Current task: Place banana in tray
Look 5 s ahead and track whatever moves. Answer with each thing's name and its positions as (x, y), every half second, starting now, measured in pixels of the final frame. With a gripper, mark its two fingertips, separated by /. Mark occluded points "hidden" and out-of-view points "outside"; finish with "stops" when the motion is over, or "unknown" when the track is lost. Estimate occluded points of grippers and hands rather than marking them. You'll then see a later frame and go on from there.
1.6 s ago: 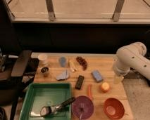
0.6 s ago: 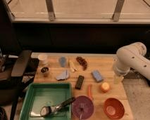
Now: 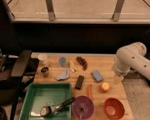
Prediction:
robot's right gripper: (115, 85)/(112, 71) (115, 85)/(112, 71) (109, 78)/(107, 65) (93, 72)/(94, 61) (87, 72)/(90, 61) (86, 69)/(89, 59) (79, 64)/(83, 55) (77, 65)/(82, 56) (74, 67)/(78, 59) (71, 66)/(75, 58) (72, 67)/(75, 59)

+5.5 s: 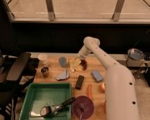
peeled banana: (72, 66) (72, 66) (72, 66) (72, 66) (72, 66) (72, 66) (73, 66) (73, 65) (73, 63) (73, 68) (70, 76)
robot's right gripper: (74, 67)/(77, 60) (74, 67)/(76, 61) (70, 71)/(72, 63) (69, 73)/(72, 65) (71, 69)/(74, 60) (71, 68)/(75, 61) (72, 71)/(74, 64) (74, 70)/(75, 68) (77, 65)/(77, 64) (79, 66)/(79, 65) (75, 77)/(75, 76)

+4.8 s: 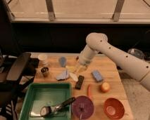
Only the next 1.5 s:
peeled banana: (73, 73) (67, 80) (65, 81) (52, 87)
robot's right gripper: (78, 72)/(77, 71) (73, 80)/(72, 79) (71, 80)/(70, 79) (58, 87)/(54, 82)

